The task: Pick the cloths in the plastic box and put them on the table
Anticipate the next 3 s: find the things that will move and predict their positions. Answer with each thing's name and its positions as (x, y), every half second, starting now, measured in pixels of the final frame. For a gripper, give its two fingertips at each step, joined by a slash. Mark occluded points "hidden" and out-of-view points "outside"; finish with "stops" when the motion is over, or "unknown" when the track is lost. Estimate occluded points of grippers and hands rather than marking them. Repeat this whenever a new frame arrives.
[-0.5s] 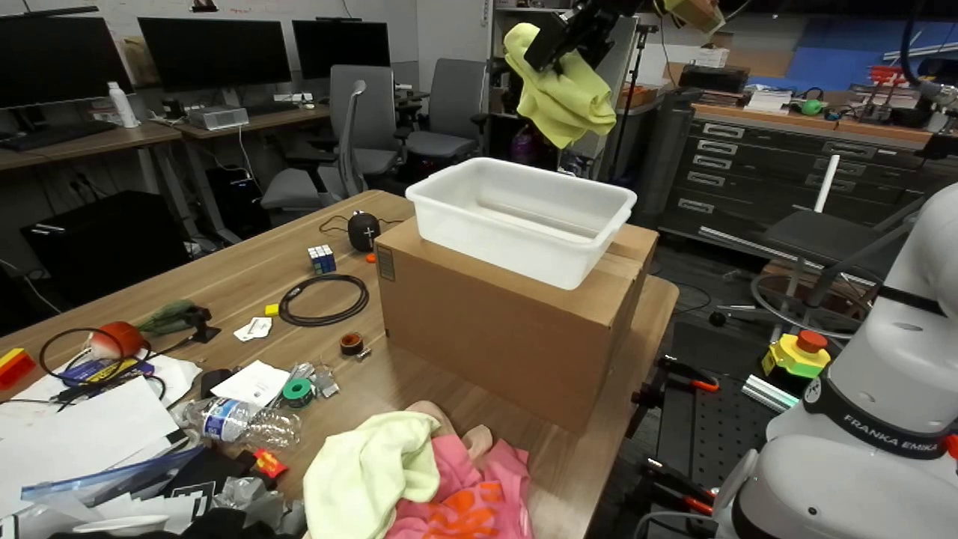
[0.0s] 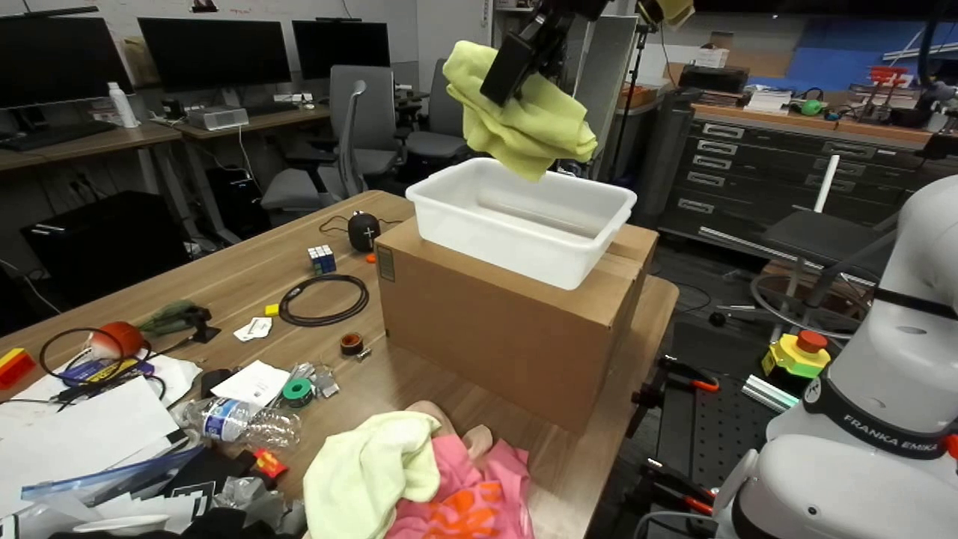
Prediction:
folded yellow cloth: (518, 111) (465, 150) (419, 191) (417, 389) (420, 444) stops
gripper: (498, 122)/(496, 123) (446, 172)/(446, 174) (405, 196)/(405, 201) (405, 180)/(406, 213) (443, 160)/(438, 198) (559, 156)/(545, 187) (631, 150)/(611, 172)

